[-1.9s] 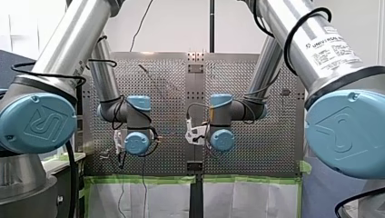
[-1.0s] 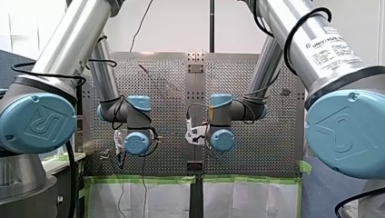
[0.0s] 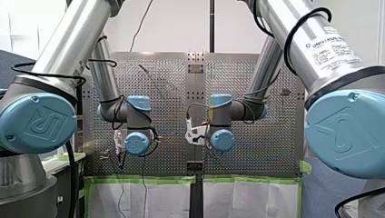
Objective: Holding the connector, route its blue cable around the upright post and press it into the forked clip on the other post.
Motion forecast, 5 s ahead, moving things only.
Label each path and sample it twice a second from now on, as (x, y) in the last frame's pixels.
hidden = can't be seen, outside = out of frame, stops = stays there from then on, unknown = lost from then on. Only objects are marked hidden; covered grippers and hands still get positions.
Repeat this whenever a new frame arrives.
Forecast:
blue cable with connector: (144, 172) (144, 172) (144, 172) (144, 172) (144, 172) (144, 172) (144, 171) (142, 171) (145, 165) (145, 156) (143, 146)
robot's left gripper: (151, 133) (151, 133) (151, 133) (151, 133) (151, 133) (151, 133) (154, 132) (154, 132) (155, 123) (148, 109) (145, 88)
robot's right gripper: (206, 128) (206, 128) (206, 128) (206, 128) (206, 128) (206, 128) (213, 136) (215, 151) (210, 130) (203, 104) (199, 77)

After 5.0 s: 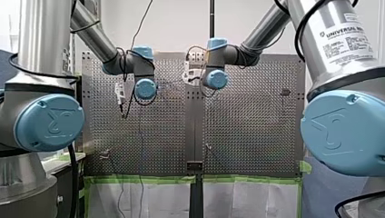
blue cable with connector: (143, 146) (138, 132) (130, 125) (124, 122) (125, 126) (128, 129) (131, 131) (134, 133) (139, 135) (142, 136) (145, 137)
robot's left gripper: (145, 88) (138, 66) (129, 43) (126, 44) (122, 56) (126, 68) (133, 76) (132, 80) (134, 87) (134, 89) (136, 95)
robot's right gripper: (199, 77) (196, 60) (193, 53) (188, 56) (187, 55) (187, 62) (186, 69) (186, 87) (191, 99) (199, 111) (204, 127)

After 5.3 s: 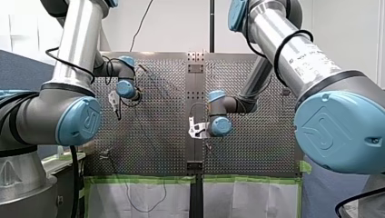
blue cable with connector: (147, 137) (146, 136) (146, 134) (148, 130) (151, 126) (153, 122) stops
robot's left gripper: (136, 96) (137, 96) (137, 96) (137, 96) (137, 96) (137, 97) (136, 97) (132, 94) (125, 90) (126, 71) (127, 47)
robot's right gripper: (205, 132) (210, 138) (225, 153) (238, 170) (245, 167) (242, 169) (239, 177) (238, 176) stops

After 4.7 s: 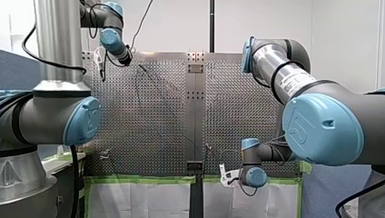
robot's left gripper: (126, 61) (129, 36) (132, 42) (134, 52) (132, 54) (127, 55) (131, 54) (141, 53) (152, 64) (161, 69) (159, 76)

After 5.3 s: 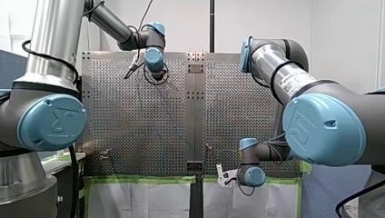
robot's left gripper: (160, 76) (155, 77) (157, 86) (160, 101) (167, 109) (171, 120) (178, 137) (182, 143) (184, 159) (188, 160) (193, 169)

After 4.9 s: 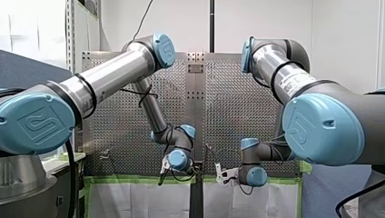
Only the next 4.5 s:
robot's left gripper: (192, 169) (191, 165) (191, 163) (193, 163) (196, 163) (199, 160) (201, 157) (201, 156) (201, 155) (204, 151)
robot's right gripper: (227, 174) (229, 174) (230, 174) (233, 172) (234, 170) (238, 163) (238, 160) (238, 158) (238, 150) (238, 151)

